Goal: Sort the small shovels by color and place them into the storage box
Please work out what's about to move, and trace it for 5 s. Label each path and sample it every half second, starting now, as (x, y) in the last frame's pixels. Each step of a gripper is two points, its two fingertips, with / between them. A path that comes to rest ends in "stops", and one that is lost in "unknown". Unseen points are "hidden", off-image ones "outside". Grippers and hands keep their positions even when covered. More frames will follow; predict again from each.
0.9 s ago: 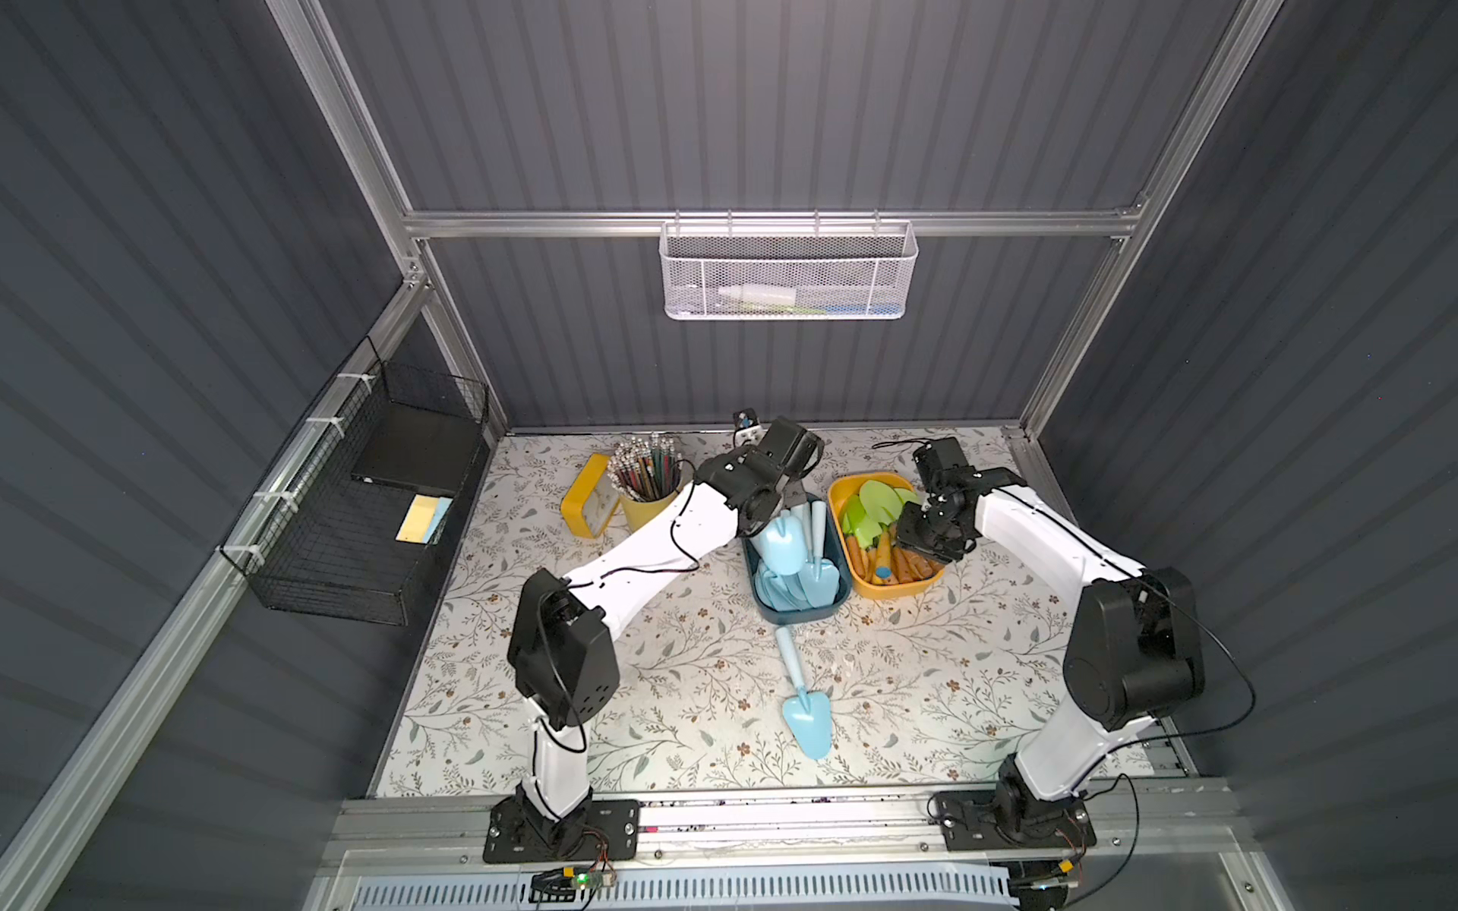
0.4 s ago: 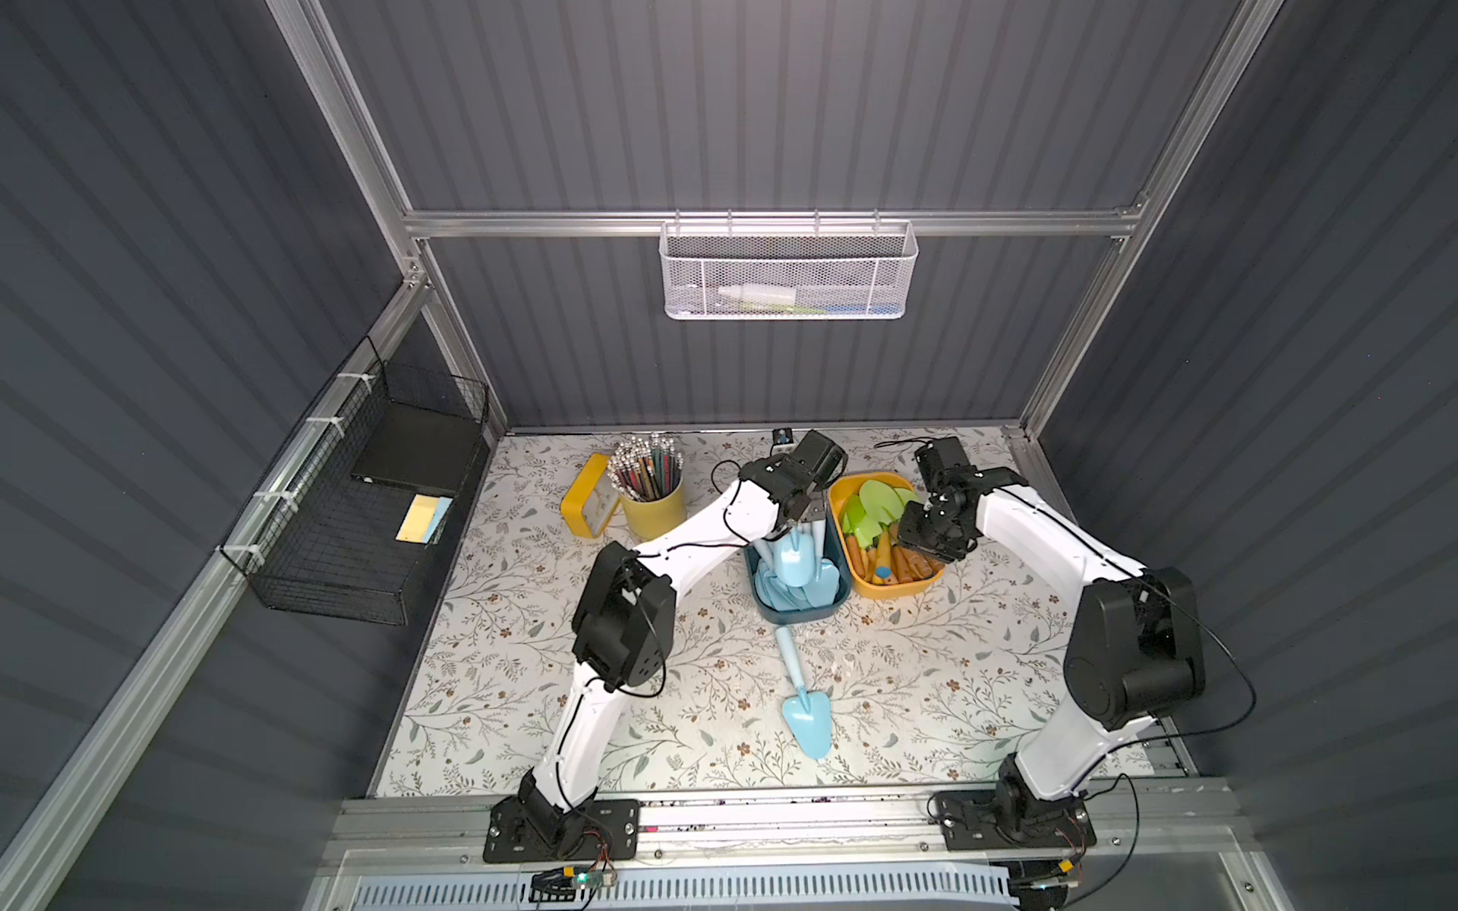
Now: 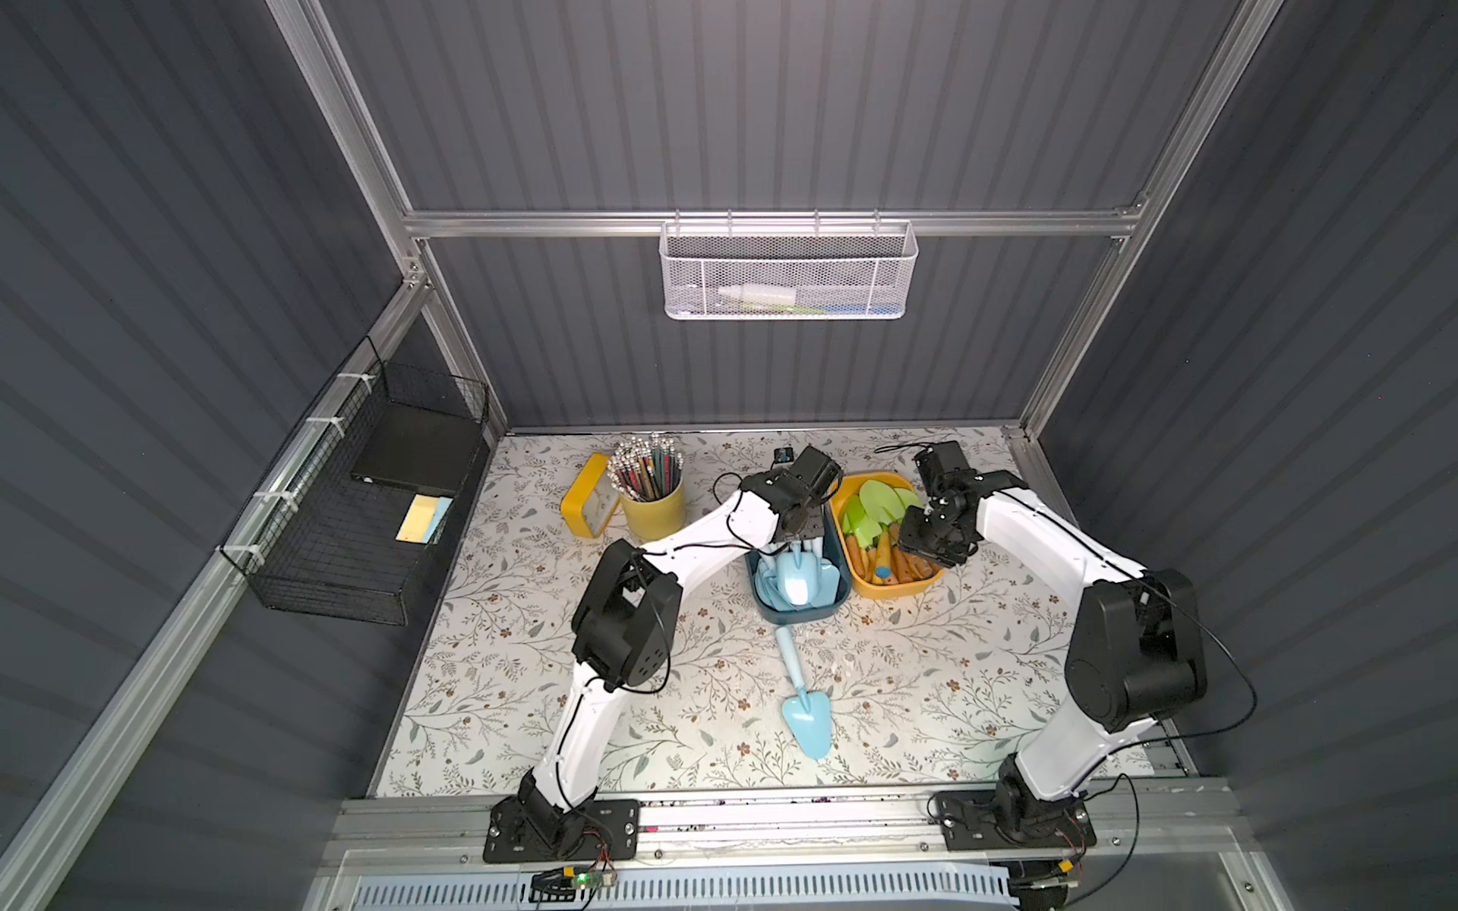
light blue shovel: (802, 699) (802, 699) (802, 699) (791, 701) (755, 650) (790, 564) (811, 559) stops
robot's left gripper: (787, 525)/(804, 524) (766, 464)/(804, 450) (685, 445)/(720, 426) (678, 455)/(713, 438) (670, 457)/(705, 440) (667, 461)/(702, 444) (667, 463)/(703, 446) (657, 464)/(706, 441) (615, 461)/(667, 436) (556, 477)/(614, 450) (555, 492)/(612, 474)
robot's right gripper: (904, 548)/(925, 556) (869, 563)/(890, 570) (788, 665)/(811, 661) (772, 678)/(781, 675) (738, 649)/(747, 645) (774, 515)/(784, 514) (800, 536)/(810, 534) (812, 529)/(836, 528) (896, 516)/(930, 526) (948, 544)/(1005, 563) (944, 550)/(1001, 562)

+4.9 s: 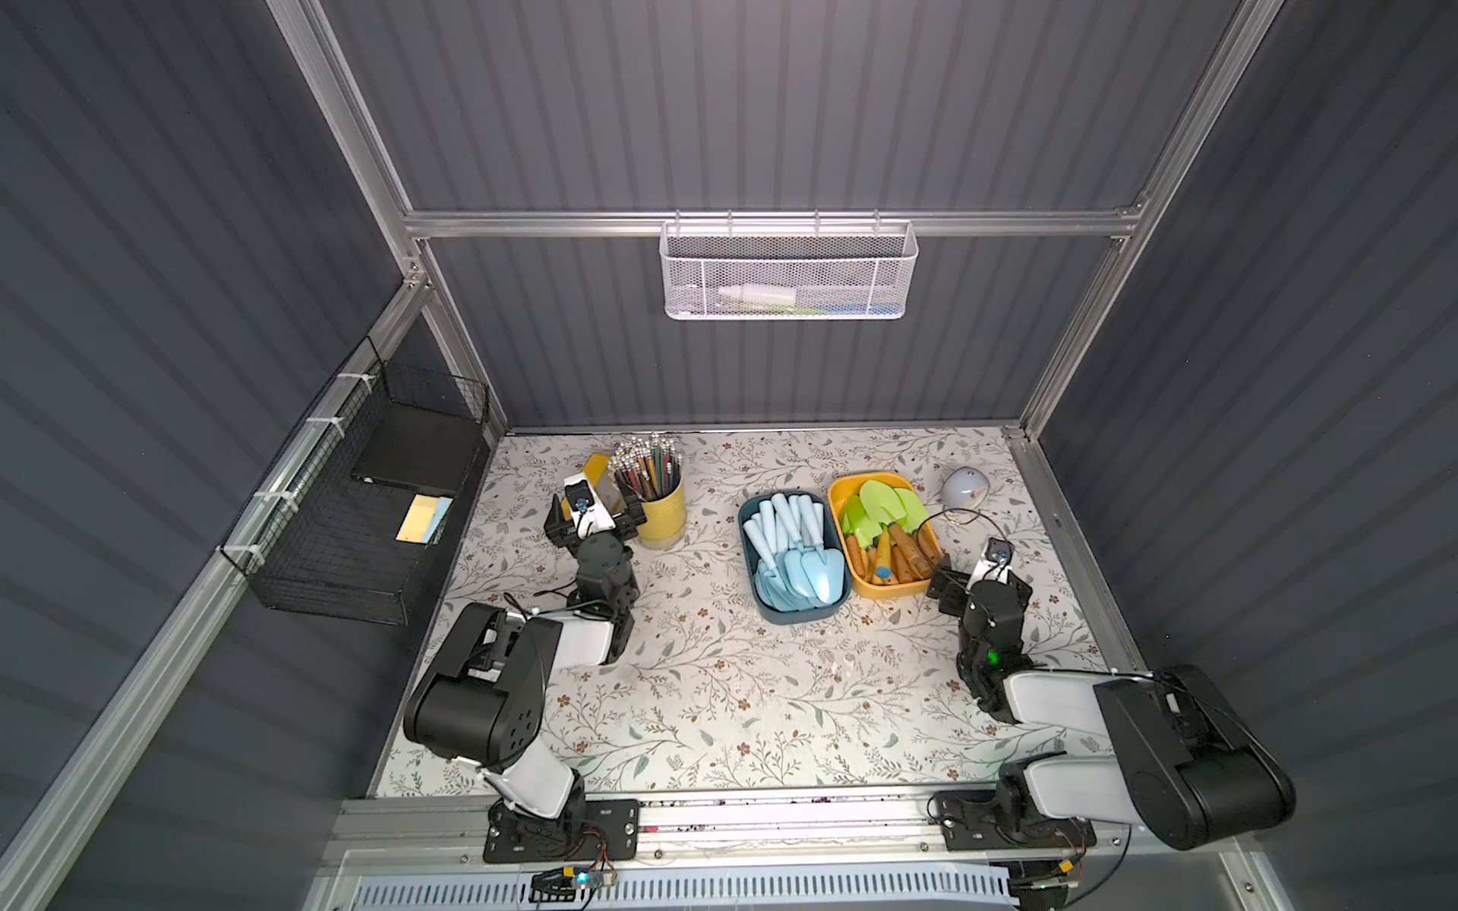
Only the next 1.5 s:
robot's left gripper: (558, 497)/(614, 477) (532, 508)/(590, 495) stops
robot's right gripper: (945, 556)/(1002, 569) (934, 528)/(988, 532) (942, 548)/(996, 555) (948, 538)/(1002, 545)

